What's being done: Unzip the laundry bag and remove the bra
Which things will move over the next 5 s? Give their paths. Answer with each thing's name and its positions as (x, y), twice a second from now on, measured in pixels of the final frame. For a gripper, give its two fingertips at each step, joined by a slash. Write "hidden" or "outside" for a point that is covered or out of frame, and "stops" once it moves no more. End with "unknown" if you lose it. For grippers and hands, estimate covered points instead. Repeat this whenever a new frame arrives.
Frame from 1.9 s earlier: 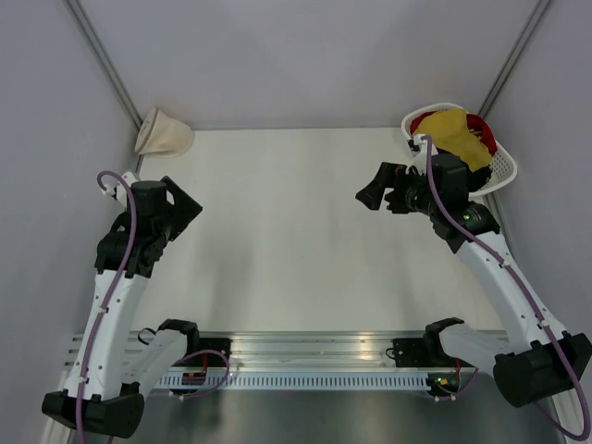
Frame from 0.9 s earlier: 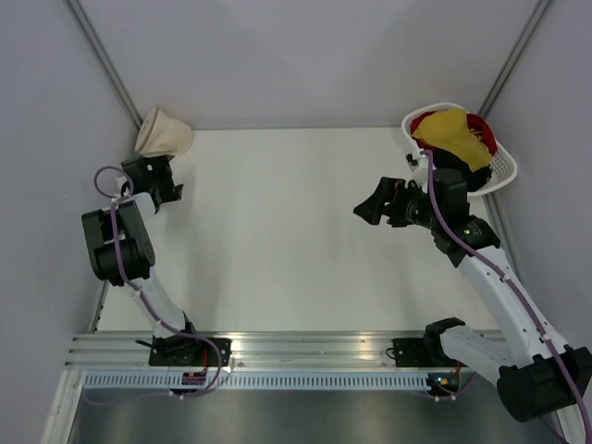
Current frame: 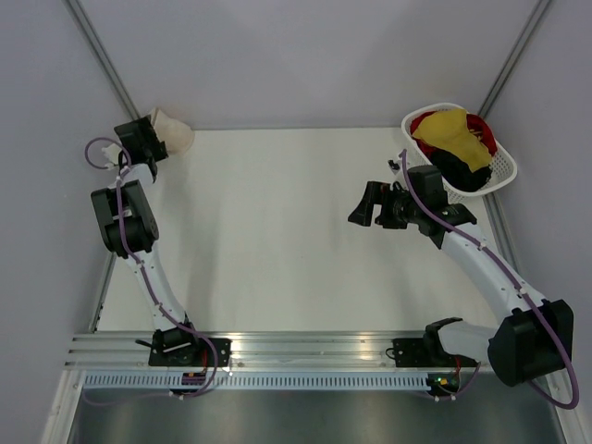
round cream mesh laundry bag: (164, 134) (164, 133) (165, 132) (191, 141) (225, 152) (259, 163) (296, 208) (319, 237) (323, 249) (326, 249) (333, 245)
robot's left gripper: (162, 141)/(149, 117) (155, 139)/(144, 113) (159, 144)/(147, 119) (157, 128)/(154, 123) (178, 127)/(178, 127) (249, 152)/(249, 152) (282, 207)/(282, 207) (312, 249)/(312, 249) (313, 247)/(313, 247) (311, 244)/(318, 239) (288, 226)/(309, 223)
robot's right gripper: (350, 218)/(374, 220) (350, 220)/(374, 222) (350, 221)/(375, 223) (350, 223)/(375, 225) (349, 220)/(373, 223) (359, 207)/(385, 210) (366, 204)/(395, 209) (343, 209)/(366, 210) (340, 237)/(356, 237) (343, 239)/(343, 239) (357, 242)/(357, 242)

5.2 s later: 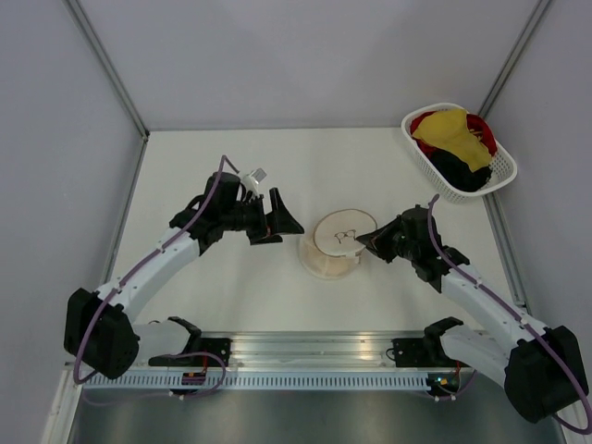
round cream mesh laundry bag: (336, 243) (333, 243) (331, 239) (328, 235) (326, 232) (317, 234) (310, 235) stops
robot's left gripper: (283, 239)/(303, 231) (298, 245)/(311, 227) (314, 245)/(326, 224) (316, 241)/(325, 225) (323, 225)/(323, 225) (313, 225)/(313, 225) (311, 229)/(311, 229) (310, 224)/(310, 224) (312, 227)/(312, 227) (314, 227)/(314, 227) (311, 223)/(311, 223)
robot's right gripper: (358, 239)/(358, 239) (351, 238)/(351, 238) (346, 234)/(346, 234) (337, 229)/(337, 229) (338, 231)/(338, 231) (330, 221)/(345, 232) (318, 255)/(334, 256) (326, 255)/(340, 254) (320, 252)/(337, 248) (315, 255)/(327, 252) (322, 252)/(322, 252)

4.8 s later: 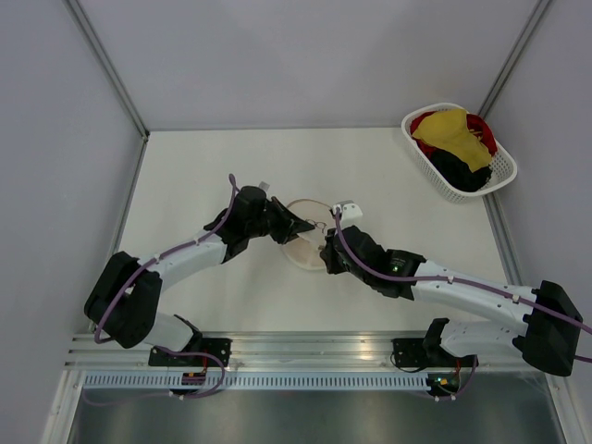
round cream mesh laundry bag: (311, 234) (313, 229) (308, 230) (307, 230) (306, 229) (306, 228) (306, 228) (310, 227) (319, 227) (318, 227) (306, 248)
robot's left gripper: (313, 226)/(313, 226) (314, 223)/(314, 223) (307, 225)/(307, 225) (306, 224)/(306, 224) (306, 223)/(306, 223) (307, 222)/(307, 222) (306, 222)/(306, 222) (308, 222)/(308, 222) (307, 227)/(317, 219) (272, 229)/(294, 224) (281, 268)/(300, 253)
robot's right gripper: (322, 253)/(322, 253) (323, 250)/(323, 250) (316, 252)/(319, 251) (318, 255)/(318, 255) (310, 259)/(318, 256) (310, 259)/(312, 258) (324, 256)/(324, 256) (350, 249)/(350, 249) (356, 246)/(356, 246) (351, 249)/(351, 249) (297, 275)/(297, 275)

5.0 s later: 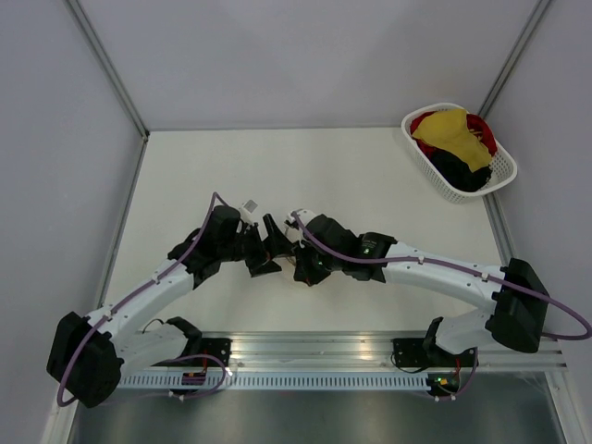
round cream mesh laundry bag: (305, 250) (305, 250) (303, 247) (306, 240) (314, 232) (314, 235) (307, 249) (309, 254) (306, 253) (300, 247) (301, 238)
robot's left gripper: (282, 266)/(300, 252) (296, 248)/(297, 247) (292, 239)/(292, 239) (296, 231)/(296, 231) (301, 226)/(304, 224) (274, 226)/(296, 219) (272, 259)/(290, 245) (281, 260)/(298, 244) (293, 250)/(293, 250) (284, 234)/(284, 234) (286, 230)/(286, 230)
robot's right gripper: (296, 276)/(296, 276) (295, 279)/(295, 279) (305, 279)/(305, 279) (332, 268)/(332, 268) (358, 239)/(358, 239) (354, 241)/(354, 241) (303, 279)/(303, 279) (299, 279)/(299, 279) (300, 276)/(300, 276) (315, 276)/(315, 276) (333, 265)/(333, 265)

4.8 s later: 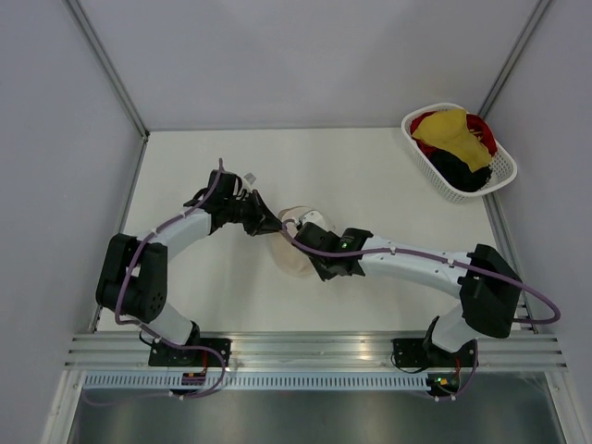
round cream mesh laundry bag: (301, 241) (302, 231) (307, 228) (310, 230) (312, 232) (313, 232) (313, 232) (313, 232) (313, 233) (318, 232) (303, 231)
robot's left gripper: (285, 227)/(285, 227) (288, 224)/(288, 224) (284, 228)/(293, 220) (277, 234)/(292, 220) (268, 238)/(283, 224) stops
robot's right gripper: (327, 268)/(327, 268) (347, 248)/(347, 248) (350, 233)/(350, 233) (349, 235)/(368, 229) (315, 220)/(335, 213) (291, 229)/(309, 222) (288, 231)/(306, 223) (295, 223)/(314, 216) (291, 231)/(309, 223) (301, 236)/(308, 233) (311, 215)/(311, 215)

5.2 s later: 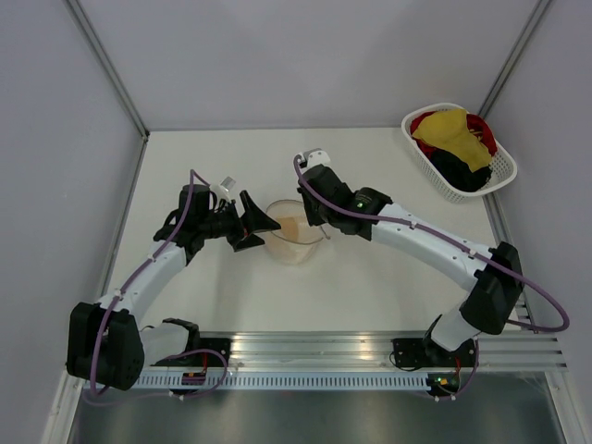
round cream mesh laundry bag: (296, 230) (291, 230) (291, 230) (306, 238) (308, 246) (308, 247) (306, 242) (305, 239) (304, 239) (303, 239) (302, 235)
robot's left gripper: (265, 240)/(279, 226) (253, 230)/(273, 219) (267, 231)/(267, 231) (266, 231)/(266, 231) (266, 250)/(266, 250) stops
robot's right gripper: (312, 209)/(312, 209) (319, 207)/(319, 207) (320, 211)/(320, 211) (354, 217)/(374, 216) (288, 231)/(310, 225) (274, 250)/(287, 245) (276, 243)/(284, 240) (283, 240)/(283, 240) (278, 221)/(278, 221) (278, 244)/(284, 242) (270, 244)/(280, 240)

